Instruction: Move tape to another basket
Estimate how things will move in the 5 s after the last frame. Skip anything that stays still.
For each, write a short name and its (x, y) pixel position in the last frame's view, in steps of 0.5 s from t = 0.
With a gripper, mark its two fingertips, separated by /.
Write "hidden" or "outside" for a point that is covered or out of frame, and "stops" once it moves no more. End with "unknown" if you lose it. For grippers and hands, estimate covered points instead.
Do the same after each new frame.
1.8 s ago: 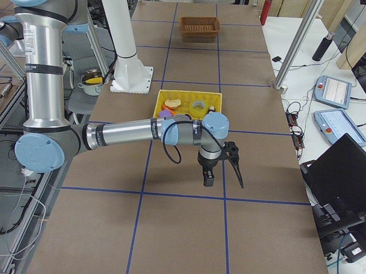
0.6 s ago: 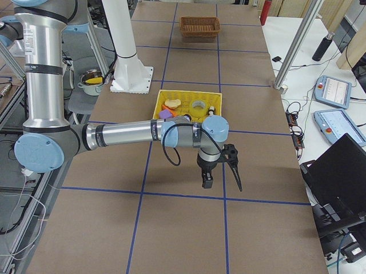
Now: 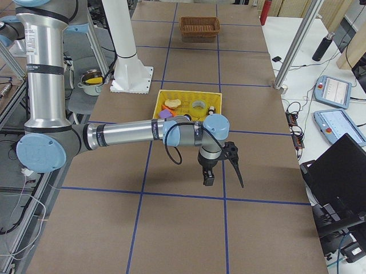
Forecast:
yellow tape roll: (198, 107) (198, 107) hidden hidden hidden hidden hidden hidden hidden hidden (207, 84)
robot's right gripper: (202, 164)/(206, 182) (201, 162)/(206, 180) (197, 158)/(202, 177) (202, 144)/(206, 161) (204, 120)/(207, 135) (197, 109)/(201, 122) (195, 105)/(199, 116) (195, 106)/(199, 116) (196, 108)/(199, 116) (198, 109)/(199, 111) (203, 96)/(204, 99)

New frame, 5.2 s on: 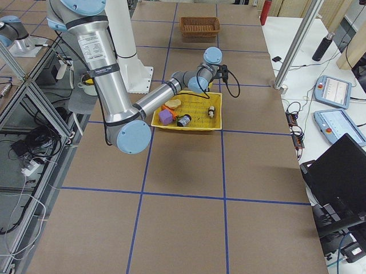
yellow tape roll: (207, 84) (202, 67) (196, 49) (193, 39) (191, 36) (190, 33) (190, 32) (189, 30) (187, 28) (185, 27) (183, 27)
robot's left gripper: outside outside/(206, 1) (208, 1)/outside (212, 6)/(214, 4) (212, 18)/(212, 16) (211, 27)/(209, 25) (204, 29)/(206, 25) (198, 26)/(203, 17) (191, 25)/(197, 13) (186, 26)/(191, 14) (184, 26)/(188, 15)
robot's right gripper: (203, 88)/(203, 91) (199, 68)/(199, 71) (195, 54)/(195, 58) (190, 44)/(189, 47) (188, 41)/(187, 45) (188, 40)/(187, 44) (188, 39)/(187, 43) (187, 36)/(186, 39) (183, 33)/(182, 37) (181, 33)/(180, 37) (180, 33)/(179, 36)

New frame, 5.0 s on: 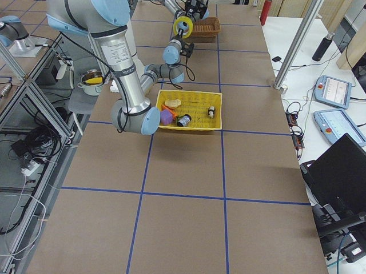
yellow tape roll: (183, 27) (183, 27) (186, 26) (189, 24) (206, 25) (217, 22) (226, 17) (220, 18) (211, 20) (204, 22) (203, 25)
robot's left gripper: (184, 26)/(188, 15) (184, 22)/(186, 19) (184, 22)/(185, 18) (191, 19)/(192, 16) (205, 21)/(206, 18) (218, 23)/(218, 22) (225, 19)/(225, 19) (215, 16)/(215, 17) (203, 21)/(203, 22) (202, 25)/(202, 26) (201, 27)/(200, 29)
robot's right gripper: (180, 33)/(179, 36) (180, 33)/(179, 37) (181, 28)/(178, 40) (189, 33)/(186, 47) (203, 48)/(202, 63) (220, 66)/(220, 82) (223, 91)/(225, 106) (218, 122)/(223, 137) (212, 139)/(219, 154) stops

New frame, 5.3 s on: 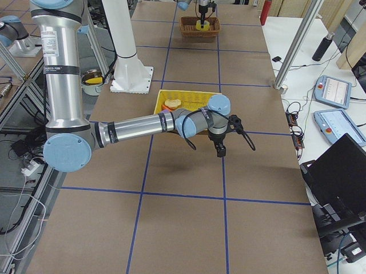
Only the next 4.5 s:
robot's left gripper: (200, 28)/(200, 29) (201, 26)/(200, 29) (205, 13)/(204, 18) outside/(210, 1) stops
robot's right gripper: (212, 140)/(219, 155) (212, 140)/(219, 155) (213, 139)/(220, 154) (216, 144)/(222, 161) (212, 156)/(218, 174) (206, 160)/(212, 178) (201, 163)/(205, 182) (200, 161)/(204, 180) (199, 165)/(202, 185) (197, 169)/(200, 189)

